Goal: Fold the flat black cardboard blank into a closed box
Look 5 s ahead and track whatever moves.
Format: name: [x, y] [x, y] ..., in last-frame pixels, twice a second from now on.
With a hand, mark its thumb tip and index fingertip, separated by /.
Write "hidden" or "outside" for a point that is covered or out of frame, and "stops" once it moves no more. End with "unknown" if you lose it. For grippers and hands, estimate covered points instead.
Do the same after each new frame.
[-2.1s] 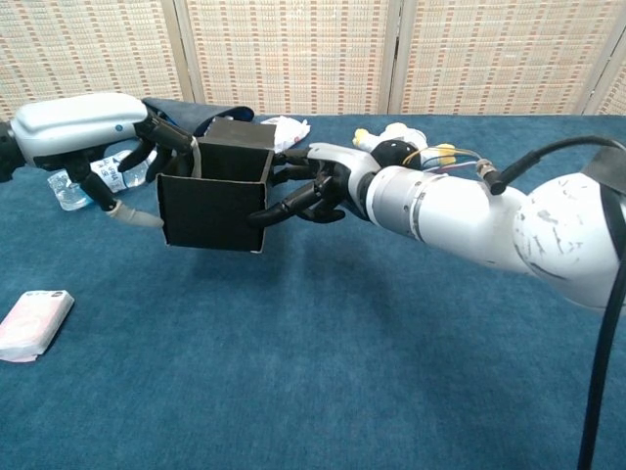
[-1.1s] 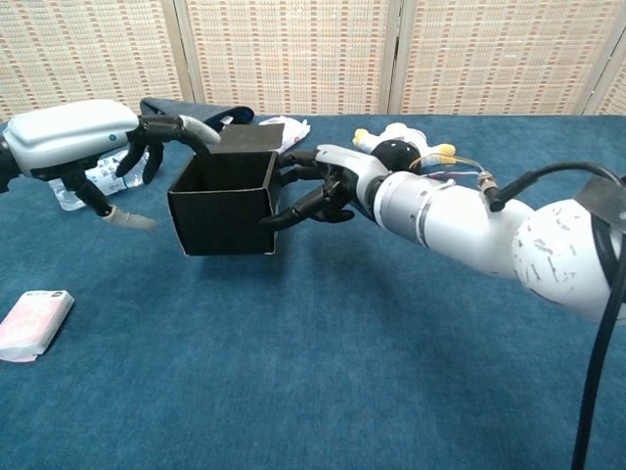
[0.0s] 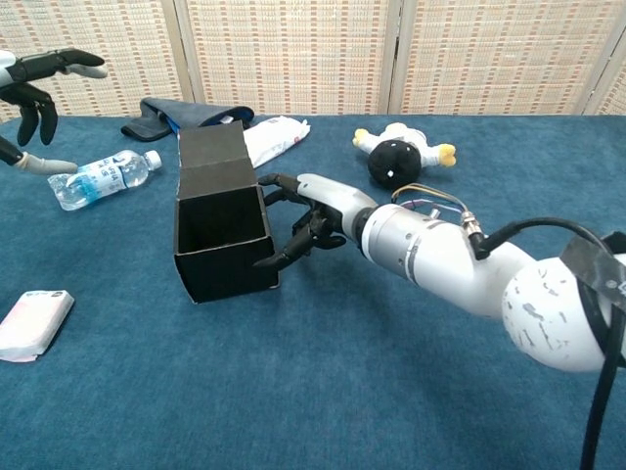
black cardboard box: [224, 225] [226, 231] [226, 231] [225, 230] [225, 227] [230, 223] [236, 220] [241, 217] [238, 206] [227, 181] [238, 185]
left robot hand: [76, 168]/[106, 74] [80, 196]/[109, 116] [95, 247]/[127, 177] [134, 276]/[157, 206] [177, 269]/[185, 204] [187, 258]/[191, 202] [195, 252]/[197, 200] [201, 244]/[200, 200] [193, 232]/[192, 194] [173, 212]/[179, 164] [177, 224]/[188, 159]
right robot hand: [254, 265]/[258, 181] [293, 256]/[296, 170] [344, 182]/[350, 93] [363, 138]/[375, 50] [367, 134]/[381, 45] [366, 133]/[382, 45] [370, 138]/[385, 51] [371, 144]/[386, 58] [365, 152]/[380, 75] [353, 167]/[367, 107] [331, 112]/[343, 107]

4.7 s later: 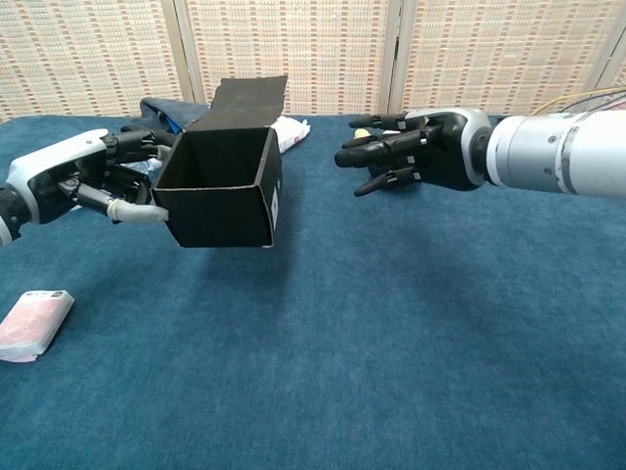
black cardboard box: [223, 176] [248, 191] [268, 202] [274, 207] [258, 182] [266, 197] [270, 203] [272, 213] [264, 209] [262, 223] [266, 233]
left robot hand: [166, 214]/[174, 157] [184, 231]/[198, 161] [202, 246]/[219, 173] [214, 262]/[226, 195] [217, 258]/[219, 191] [211, 264]/[218, 196] [212, 276]/[222, 204] [209, 286]/[223, 218] [206, 277]/[218, 217] [194, 264]/[215, 205] [180, 255]/[200, 196]
right robot hand: [336, 159]/[349, 123] [327, 80]/[339, 97] [315, 80]/[323, 104] [302, 84]/[308, 99] [288, 88]/[288, 94] [306, 80]/[309, 95] [306, 60]/[301, 84] [291, 46]/[288, 79] [266, 67]/[270, 91] [260, 103]/[258, 103] [281, 121]/[266, 96]

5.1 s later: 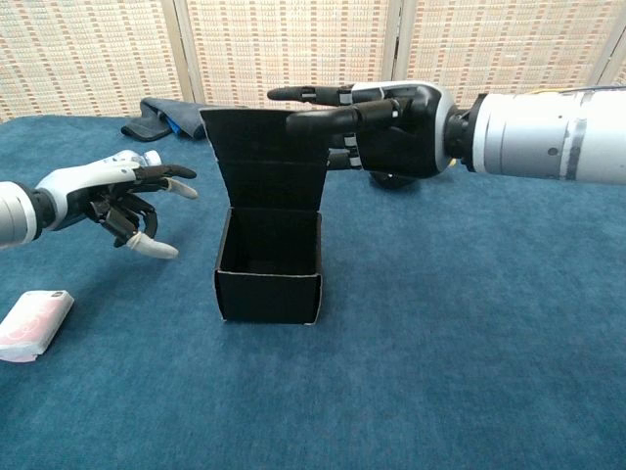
black cardboard box: [267, 234] [260, 255] [259, 261] [260, 266] [261, 271] [266, 270] [270, 266] [268, 262] stops
left robot hand: [177, 254]/[197, 195] [169, 248]/[187, 191] [163, 242]/[179, 187] [159, 237]/[175, 182] [162, 237]/[178, 183] [164, 239]/[180, 184] [163, 232]/[179, 177] [153, 205]/[165, 144] [126, 167]/[131, 101] [113, 160]/[118, 94] [90, 150]/[90, 79]
right robot hand: [287, 123]/[268, 94] [288, 135]/[275, 87] [283, 191]/[257, 127] [270, 241]/[241, 162] [282, 267]/[241, 180] [288, 279]/[251, 206] [295, 279]/[266, 222] [296, 277]/[272, 231] [298, 277]/[273, 232] [298, 270]/[264, 215] [339, 225]/[299, 140]

